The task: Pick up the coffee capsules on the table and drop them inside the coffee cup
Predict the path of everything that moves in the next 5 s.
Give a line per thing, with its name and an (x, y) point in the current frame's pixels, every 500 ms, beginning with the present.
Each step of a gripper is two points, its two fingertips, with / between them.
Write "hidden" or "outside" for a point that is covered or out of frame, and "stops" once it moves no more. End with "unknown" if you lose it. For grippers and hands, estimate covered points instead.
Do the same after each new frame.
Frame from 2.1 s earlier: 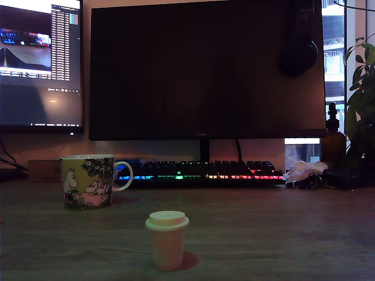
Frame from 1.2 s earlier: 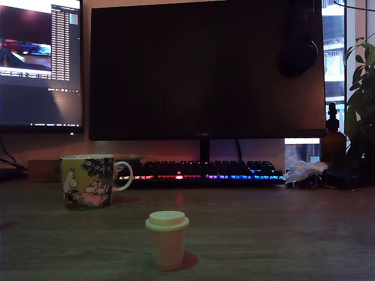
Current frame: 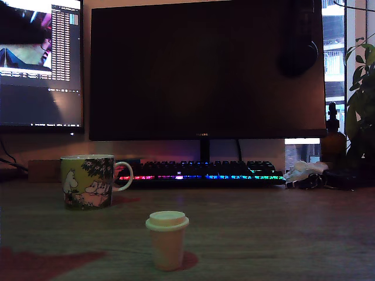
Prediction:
white coffee capsule: (168, 240) (168, 240) (168, 240) (168, 240) (168, 240) (168, 240) (168, 240) (168, 240) (170, 238) (175, 238) (182, 236)
gripper: (41, 42)/(41, 42) (24, 122)/(25, 122) (18, 134)/(18, 134) (21, 185)/(27, 184) (48, 162)/(59, 161) (90, 191)/(99, 201) (108, 229)/(116, 243) (126, 256)/(137, 271) (161, 247)/(177, 255) (167, 251)/(182, 260) (184, 246)/(193, 251)

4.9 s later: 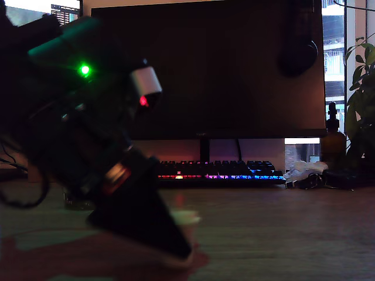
white coffee capsule: (180, 239) (190, 222) (175, 162) (125, 128) (86, 121) (81, 112) (84, 130) (88, 130) (90, 139) (91, 141) hidden
gripper: (179, 253)/(189, 259) (191, 236)/(200, 240) (174, 173)/(182, 172) (126, 131)/(133, 129) (84, 132)/(92, 130) (83, 115)/(91, 114) (86, 140)/(95, 139) (93, 138)/(102, 137) (93, 148)/(101, 147) (93, 148)/(101, 147) (87, 155)/(106, 153)

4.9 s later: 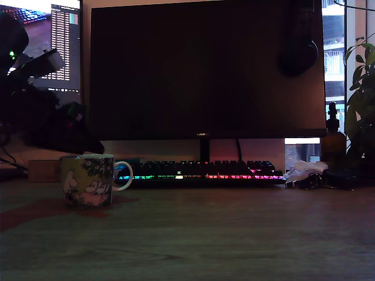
gripper: (87, 154)/(105, 152) (90, 109)/(99, 105) (73, 94)/(73, 94) (57, 54)/(57, 54) (20, 40)/(20, 40) (20, 40)/(20, 39) (41, 74)/(41, 74) (84, 142)/(84, 142) (84, 174)/(84, 174) (75, 179)/(95, 165) (65, 200)/(112, 176)

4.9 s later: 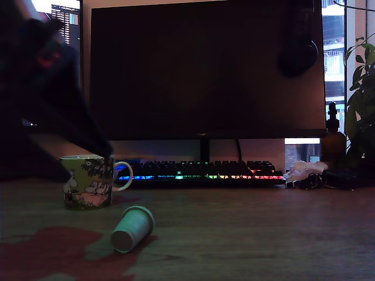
white coffee capsule: (133, 229) (133, 229) (133, 229) (133, 229) (133, 229) (133, 229) (142, 226) (150, 215) (123, 167) (97, 118) (89, 118)
gripper: (69, 181)/(109, 156) (72, 218)/(122, 200) (80, 233)/(132, 223) (99, 240)/(150, 237) (109, 238)/(160, 238) (109, 241)/(158, 241) (129, 238)/(147, 237) (136, 229)/(153, 228) (130, 175)/(145, 174) (87, 127)/(100, 127) (64, 118)/(77, 117)

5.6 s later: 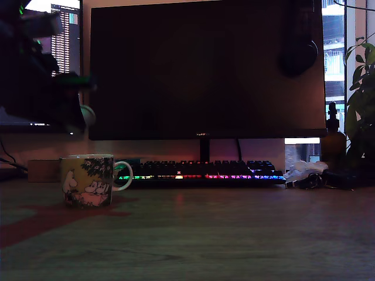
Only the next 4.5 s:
white coffee capsule: (80, 119) (82, 127) (85, 136) hidden hidden hidden hidden hidden hidden hidden
gripper: (73, 130)/(85, 129) (83, 136)/(95, 136) (78, 147)/(90, 147) (77, 149)/(89, 149) (75, 148)/(93, 148) (71, 148)/(96, 149) (81, 121)/(84, 121) (61, 102)/(61, 102) (12, 94)/(12, 94) outside

